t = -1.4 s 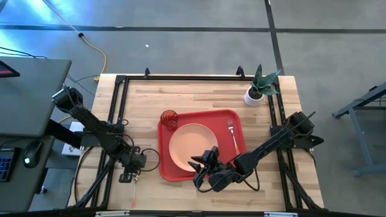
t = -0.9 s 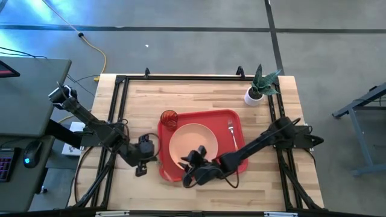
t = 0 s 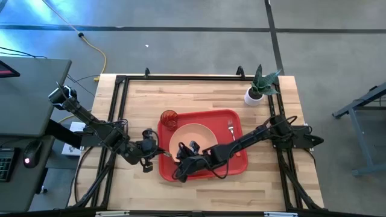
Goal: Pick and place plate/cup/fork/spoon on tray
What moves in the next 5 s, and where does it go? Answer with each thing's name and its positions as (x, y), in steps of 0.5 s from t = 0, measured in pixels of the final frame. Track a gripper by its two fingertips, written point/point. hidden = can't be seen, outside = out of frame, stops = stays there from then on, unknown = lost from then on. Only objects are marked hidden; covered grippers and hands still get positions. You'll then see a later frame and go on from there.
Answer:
spoon with orange handle: (174, 160) (192, 153) (209, 146) (226, 139) stops
robot's left gripper: (165, 152)/(165, 152) (166, 144)/(166, 146) (162, 142)/(163, 148) (167, 150)/(168, 155) (170, 150)/(171, 155) (171, 136)/(171, 141) (172, 108)/(172, 110) (171, 99)/(171, 99) (163, 99)/(163, 99) (155, 100)/(155, 100) (153, 104)/(153, 104)
robot's right gripper: (174, 162)/(176, 158) (179, 158)/(179, 158) (210, 143)/(210, 143) (225, 138)/(225, 138) (223, 139)/(225, 139) (221, 133)/(225, 131) (200, 141)/(200, 137) (237, 119)/(237, 119) (250, 115)/(250, 115) (242, 117)/(242, 117) (241, 121)/(241, 121)

